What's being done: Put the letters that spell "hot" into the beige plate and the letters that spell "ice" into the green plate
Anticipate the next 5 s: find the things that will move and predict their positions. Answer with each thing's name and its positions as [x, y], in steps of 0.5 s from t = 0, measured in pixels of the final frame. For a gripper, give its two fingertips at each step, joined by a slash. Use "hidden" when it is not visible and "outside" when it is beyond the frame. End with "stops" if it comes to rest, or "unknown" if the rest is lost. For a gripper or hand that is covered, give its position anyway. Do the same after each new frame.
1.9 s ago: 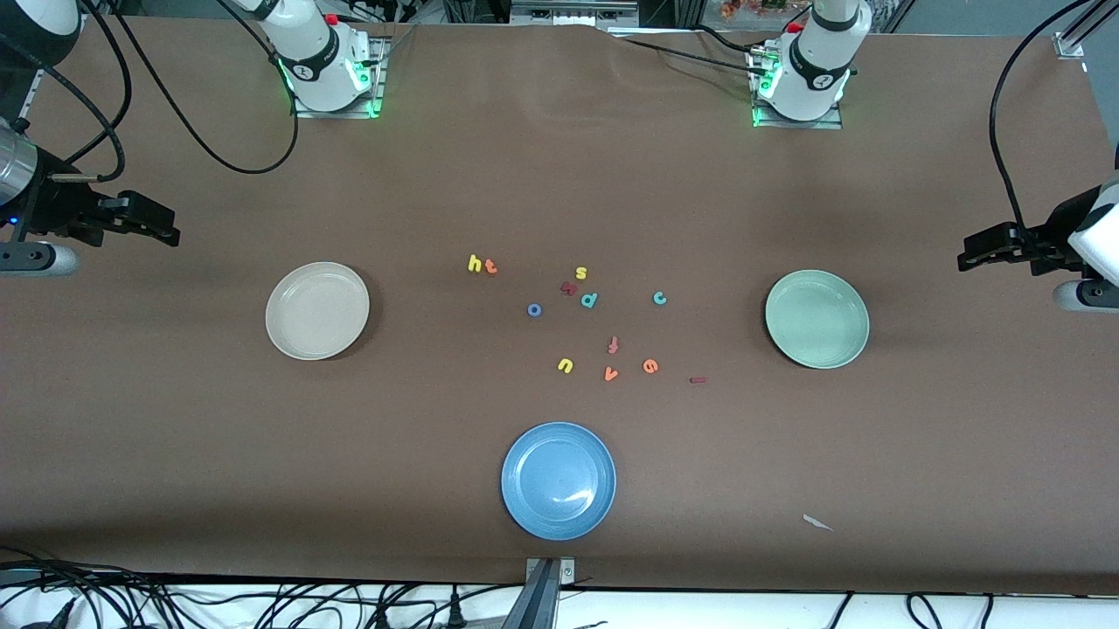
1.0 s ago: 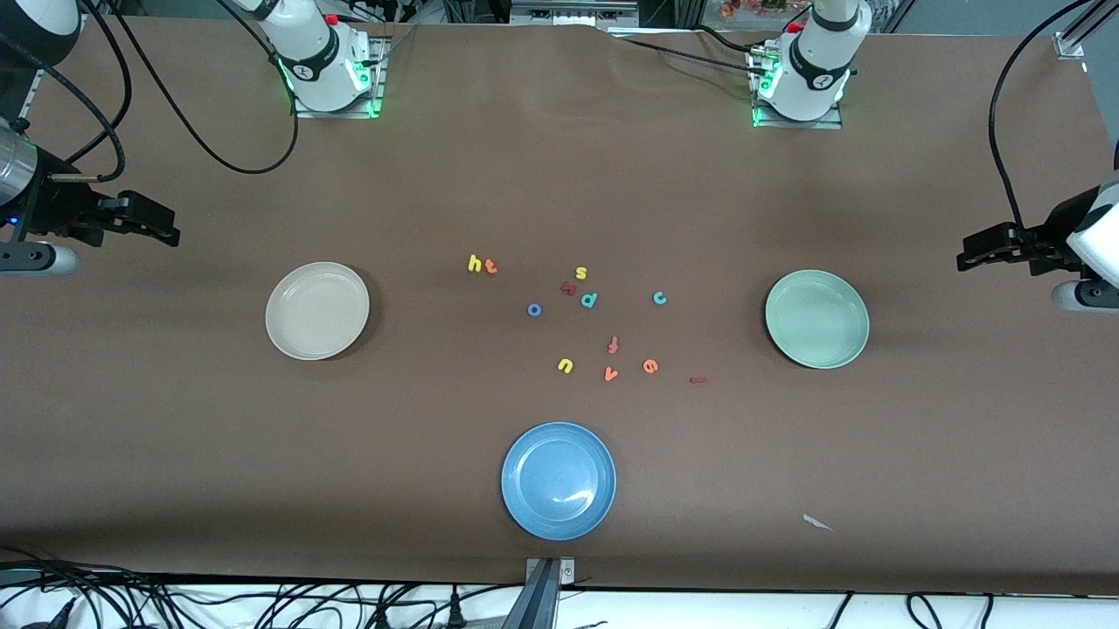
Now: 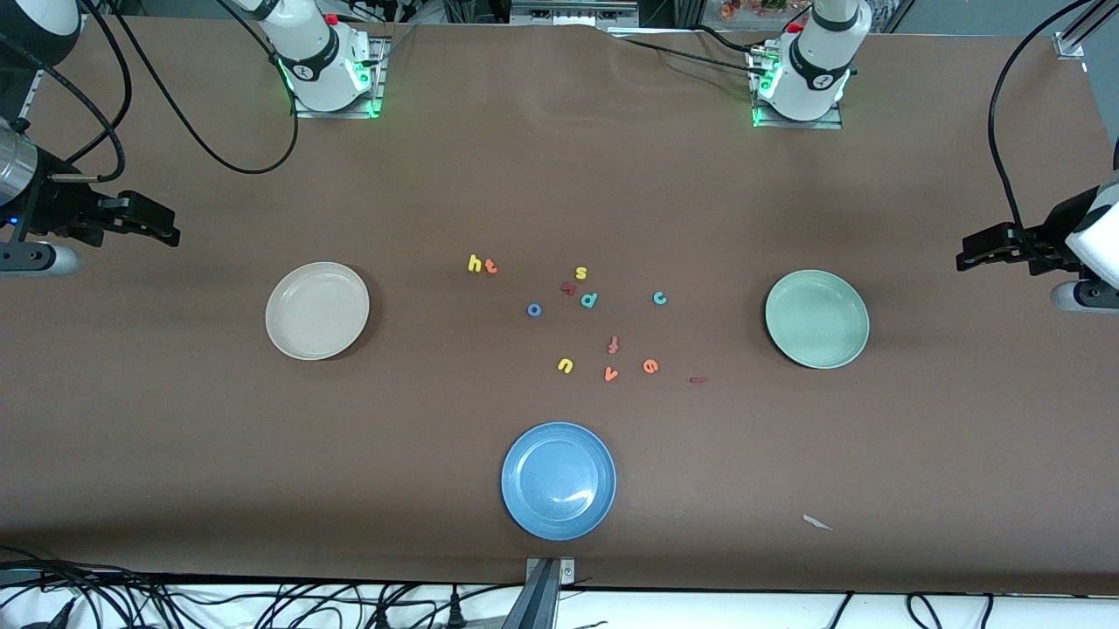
robot's left gripper: [960, 263]/[1027, 267] [960, 263]/[1027, 267] [933, 267]/[998, 269] [834, 293]/[893, 284] [741, 319]/[792, 302] [660, 308]/[702, 289] [650, 299]/[685, 282] [657, 300]/[682, 286] [655, 304]/[678, 291] [653, 308]/[673, 296] [658, 306]/[667, 301]
robot's right gripper: [105, 240]/[175, 240] [105, 240]/[175, 240] [105, 240]/[175, 240] [109, 239]/[179, 238] [134, 242]/[201, 239] [221, 272]/[285, 267] [298, 277]/[361, 272] [315, 290]/[374, 284] [354, 289]/[410, 285] [397, 275]/[449, 276] [437, 271]/[485, 272]

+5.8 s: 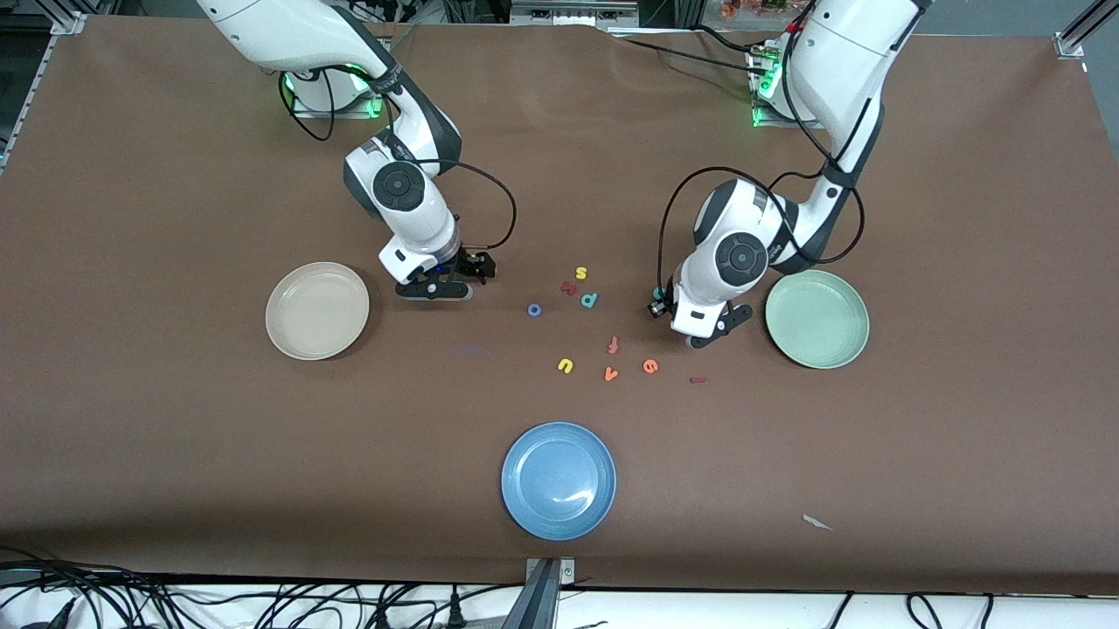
robot's left gripper: [664, 304]/[669, 300] [714, 284]/[718, 282] [725, 277]/[732, 274] [663, 284]/[695, 273] [640, 296]/[678, 281] [638, 290]/[665, 279] [639, 291]/[663, 281] [642, 296]/[666, 285] stops
robot's right gripper: [438, 280]/[482, 281] [439, 276]/[480, 277] [445, 270]/[484, 270] [448, 269]/[486, 268] [437, 274]/[476, 274] [439, 275]/[477, 273] [450, 268]/[488, 267] [439, 264]/[482, 263] [447, 256]/[490, 254] [457, 252]/[498, 250] [462, 251]/[499, 250]

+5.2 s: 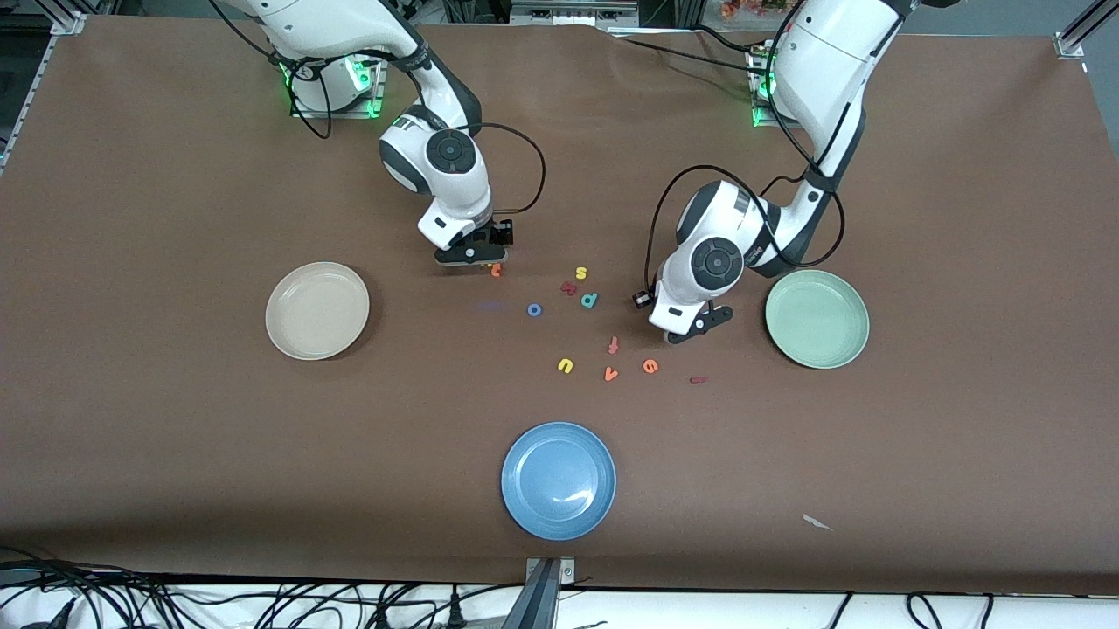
robot's left gripper: [650, 296]/[662, 291] [685, 295]/[698, 289] [828, 281]/[844, 278] [821, 302]/[835, 300] [810, 315]/[852, 308] [749, 339]/[793, 316] [729, 391]/[749, 350] [702, 388]/[711, 344] [702, 394]/[705, 361] [699, 399]/[702, 366] [696, 393]/[697, 376]
robot's right gripper: [462, 252]/[498, 250] [463, 257]/[496, 255] [465, 259]/[494, 257] [471, 260]/[490, 259] [475, 261]/[486, 260] [427, 274]/[440, 273] [332, 296]/[346, 293] [295, 297]/[333, 289] [350, 285]/[398, 275] [428, 269]/[474, 268] [468, 264]/[511, 265]

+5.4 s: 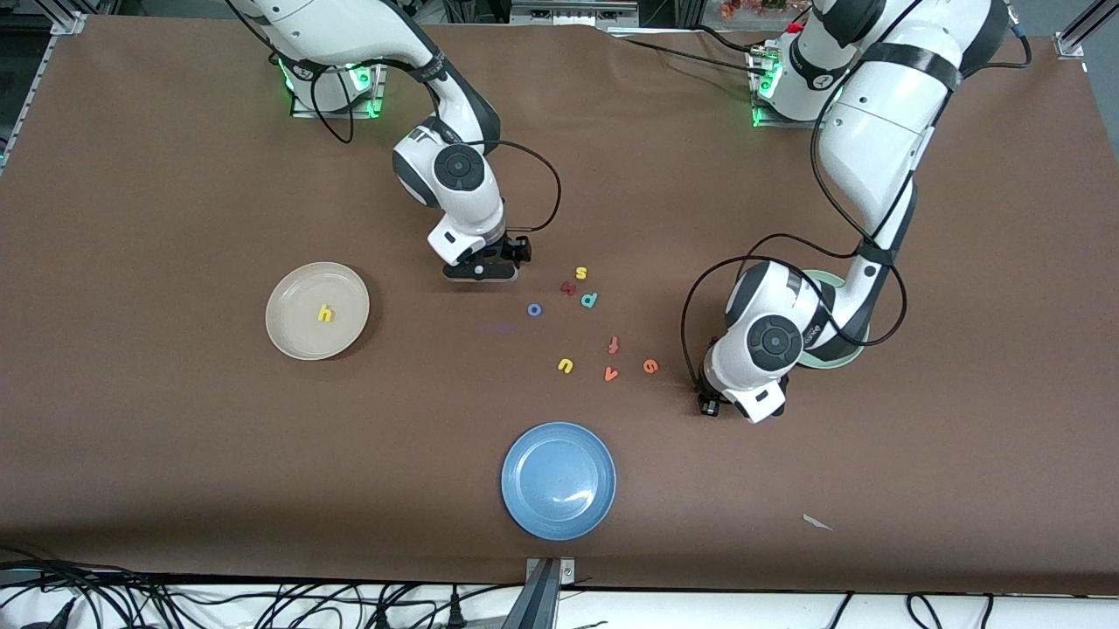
dark red letter i: [698, 390] hidden hidden hidden [796, 301] hidden hidden hidden hidden hidden hidden
robot's left gripper: [699, 389]/[699, 384] [759, 355]/[762, 350] [804, 302]/[808, 300] [802, 297]/[807, 295] [794, 314]/[825, 296] [720, 349]/[748, 311] [653, 351]/[689, 324] [645, 381]/[677, 353] [637, 380]/[664, 356] [643, 375]/[657, 363] [645, 373]/[655, 365]
robot's right gripper: [476, 265]/[516, 266] [472, 270]/[508, 271] [481, 273]/[502, 273] [487, 275]/[496, 275] [423, 289]/[432, 288] [320, 299]/[330, 297] [305, 295]/[334, 290] [345, 285]/[384, 281] [425, 285]/[464, 284] [460, 289]/[499, 289] [498, 286]/[535, 288]

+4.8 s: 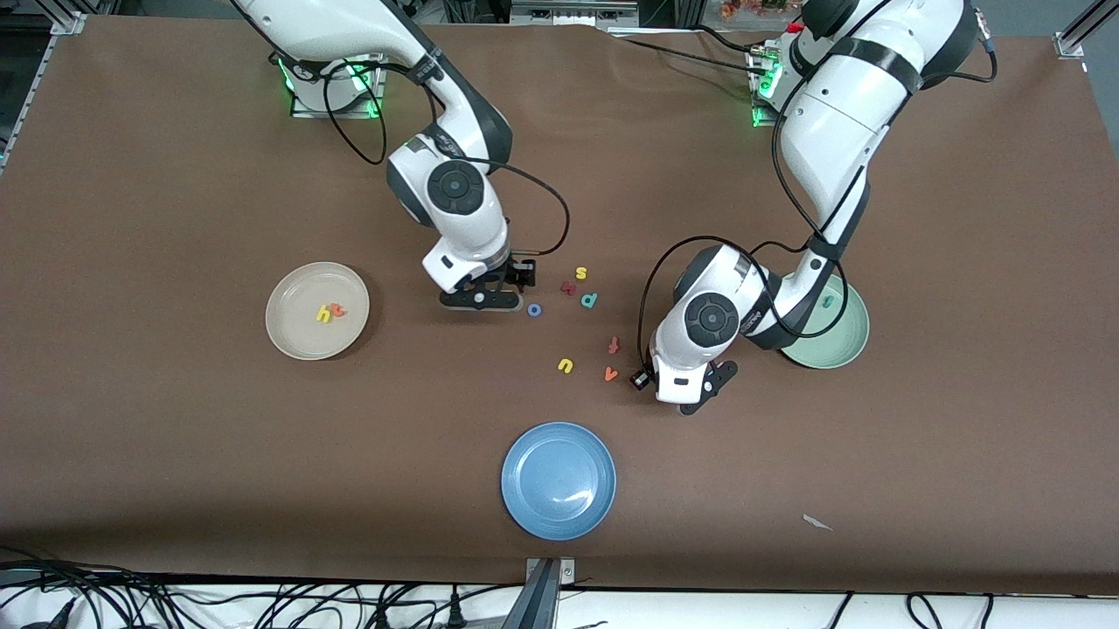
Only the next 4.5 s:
blue letter o: [533, 309] [533, 309] hidden hidden hidden hidden hidden hidden hidden [311, 297]
robot's left gripper: [645, 374]/[655, 364] [645, 373]/[655, 365] [664, 367]/[674, 358] [764, 331]/[777, 322] [854, 334]/[868, 327] [821, 327]/[833, 322] [822, 339]/[851, 325] [870, 338]/[923, 316] [914, 326]/[977, 313] [887, 297]/[955, 289]
robot's right gripper: [482, 288]/[520, 289] [505, 290]/[541, 292] [515, 301]/[549, 302] [513, 305]/[544, 307] [519, 307]/[544, 308] [527, 309]/[540, 309] [514, 320]/[527, 321] [423, 329]/[438, 329] [309, 297]/[325, 294] [278, 287]/[313, 279]

